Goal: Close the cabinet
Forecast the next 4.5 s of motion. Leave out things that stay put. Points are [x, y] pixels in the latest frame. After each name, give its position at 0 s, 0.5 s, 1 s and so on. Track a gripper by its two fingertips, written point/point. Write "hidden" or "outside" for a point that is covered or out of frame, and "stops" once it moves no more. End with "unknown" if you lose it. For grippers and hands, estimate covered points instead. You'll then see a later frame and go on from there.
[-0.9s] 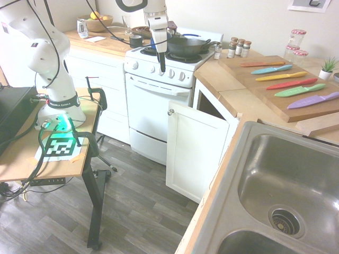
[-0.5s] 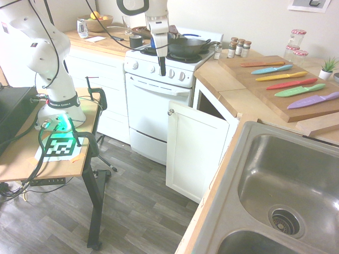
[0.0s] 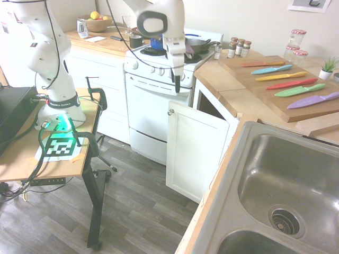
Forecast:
white cabinet door: [194, 150] [194, 150] [194, 150] [194, 150] [194, 150] [194, 150] [194, 150] [197, 148] [203, 144] [209, 141]
gripper: [177, 90]/[175, 82] [183, 106]/[180, 98] [184, 117]/[180, 108] [185, 122]/[181, 112] [185, 121]/[181, 112] [184, 119]/[182, 114] [184, 116]/[184, 115] [185, 107]/[185, 107] [189, 99]/[189, 99] [192, 95]/[192, 95]

